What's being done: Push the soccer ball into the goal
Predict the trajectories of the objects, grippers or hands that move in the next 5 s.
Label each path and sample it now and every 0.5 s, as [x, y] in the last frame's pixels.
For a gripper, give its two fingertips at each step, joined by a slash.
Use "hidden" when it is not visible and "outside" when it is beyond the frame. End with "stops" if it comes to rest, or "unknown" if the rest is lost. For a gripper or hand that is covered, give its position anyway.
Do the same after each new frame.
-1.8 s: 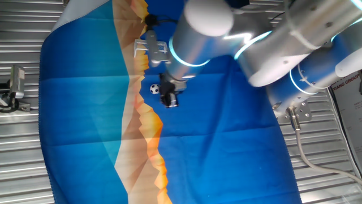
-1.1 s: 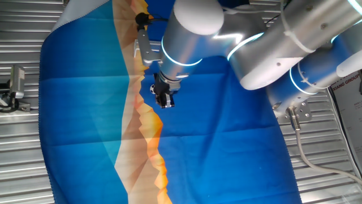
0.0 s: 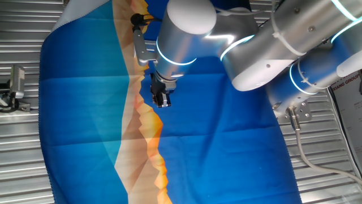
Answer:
small black and white soccer ball: [155, 89] [155, 89] [155, 89] [155, 89] [155, 89] [154, 86] [152, 81] [152, 80] [151, 79] hidden hidden
gripper: [155, 101]/[155, 101] [156, 98]/[156, 98] [156, 98]/[156, 98] [156, 98]/[156, 98] [156, 98]/[156, 98] [156, 94]/[156, 94] [155, 88]/[155, 88] [153, 86]/[153, 86] [154, 86]/[154, 86] [147, 87]/[147, 87] [147, 87]/[147, 87]

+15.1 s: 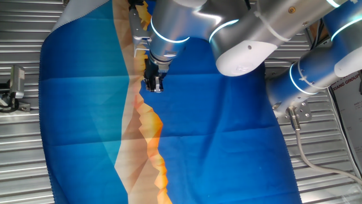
small black and white soccer ball: hidden [149, 78] [148, 76] [148, 74] [146, 71] [144, 64] [141, 57] stops
gripper: [148, 88]/[148, 88] [148, 87]/[148, 87] [149, 83]/[149, 83] [149, 82]/[149, 82] [148, 79]/[148, 79] [145, 74]/[145, 74] [147, 66]/[147, 66] [146, 67]/[146, 67] [145, 67]/[145, 67] [146, 69]/[146, 69] [149, 88]/[149, 88]

